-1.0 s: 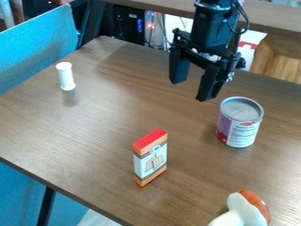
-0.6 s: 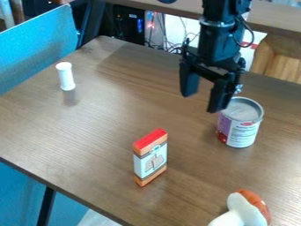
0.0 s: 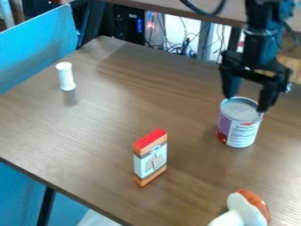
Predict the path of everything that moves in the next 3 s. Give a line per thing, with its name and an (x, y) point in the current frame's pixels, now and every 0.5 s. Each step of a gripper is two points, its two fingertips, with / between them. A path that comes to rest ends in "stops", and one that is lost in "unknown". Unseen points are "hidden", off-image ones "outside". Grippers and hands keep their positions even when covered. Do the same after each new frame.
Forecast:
white and purple tin can: (239, 122) (239, 122) (239, 122) (233, 119) (184, 108) (147, 99) (118, 96)
black robot gripper: (230, 97)/(262, 111) (243, 99)/(274, 114) (231, 111)/(261, 128) (222, 110)/(252, 127) (173, 100)/(199, 116) (135, 91)/(161, 104) (103, 84)/(131, 96)

